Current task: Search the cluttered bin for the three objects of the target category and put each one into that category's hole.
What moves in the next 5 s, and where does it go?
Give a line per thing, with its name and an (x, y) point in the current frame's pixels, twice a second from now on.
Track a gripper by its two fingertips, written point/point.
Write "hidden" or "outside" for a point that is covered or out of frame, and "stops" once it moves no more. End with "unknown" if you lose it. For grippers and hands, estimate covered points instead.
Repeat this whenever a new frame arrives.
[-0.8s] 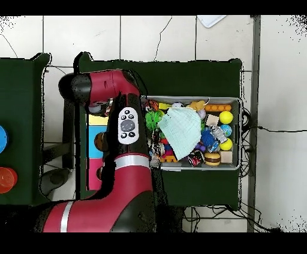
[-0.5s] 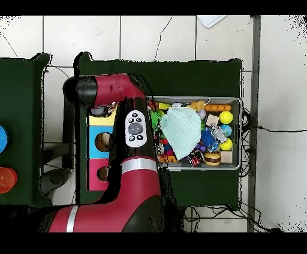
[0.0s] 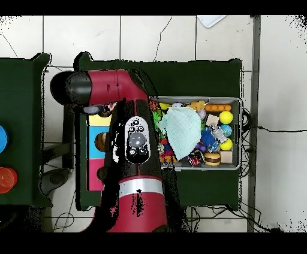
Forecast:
multicolored crinkly packet: (106, 105) (100, 100) (96, 93) (98, 95) (99, 98) (105, 104) (106, 108) (106, 108) (105, 108) hidden (104, 111)
robot gripper: (101, 106)/(110, 105) (94, 99)/(104, 98) (89, 93)/(100, 92) (92, 95)/(102, 94) (94, 98)/(104, 97) (99, 103)/(110, 101) (114, 104)/(128, 102) (116, 105)/(129, 103) (115, 106)/(127, 105) (105, 110)/(114, 108) (101, 112)/(108, 110)

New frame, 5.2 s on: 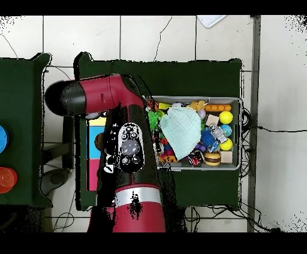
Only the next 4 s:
robot gripper: (100, 113)/(107, 111) (100, 115)/(106, 113) (101, 115)/(107, 114) (102, 115)/(108, 114) (98, 115)/(104, 114) (104, 109)/(111, 108) (131, 96)/(138, 96) (154, 92)/(161, 92) (133, 90)/(141, 89)

